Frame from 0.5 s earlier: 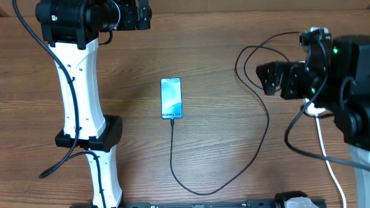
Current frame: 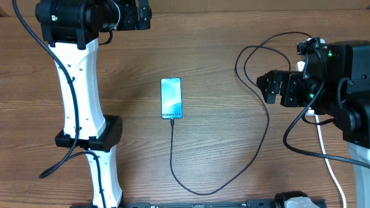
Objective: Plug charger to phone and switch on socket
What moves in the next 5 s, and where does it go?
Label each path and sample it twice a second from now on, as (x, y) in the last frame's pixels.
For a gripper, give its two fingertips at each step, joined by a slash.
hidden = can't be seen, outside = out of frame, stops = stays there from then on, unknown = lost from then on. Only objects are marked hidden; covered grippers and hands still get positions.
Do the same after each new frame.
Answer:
robot's left gripper: (116, 17)/(150, 14) (116, 17)/(150, 14) (116, 17)/(150, 14) (116, 17)/(150, 14) (116, 17)/(150, 14) (116, 17)/(150, 14) (116, 17)/(150, 14) (116, 17)/(150, 14) (116, 17)/(150, 14) (110, 49)/(145, 45) (95, 119)/(133, 118)
robot's right gripper: (260, 81)/(294, 81) (264, 69)/(299, 69) (268, 87)/(304, 81) (263, 106)/(295, 97) (261, 115)/(292, 106) (257, 117)/(287, 109) (252, 121)/(280, 114) stops

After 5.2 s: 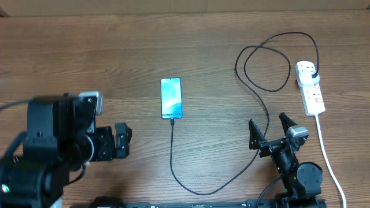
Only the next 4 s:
robot's left gripper: (93, 136)/(129, 133) (100, 108)/(133, 109) (103, 107)/(136, 113) (99, 114)/(132, 117) (105, 121)/(136, 123) stops

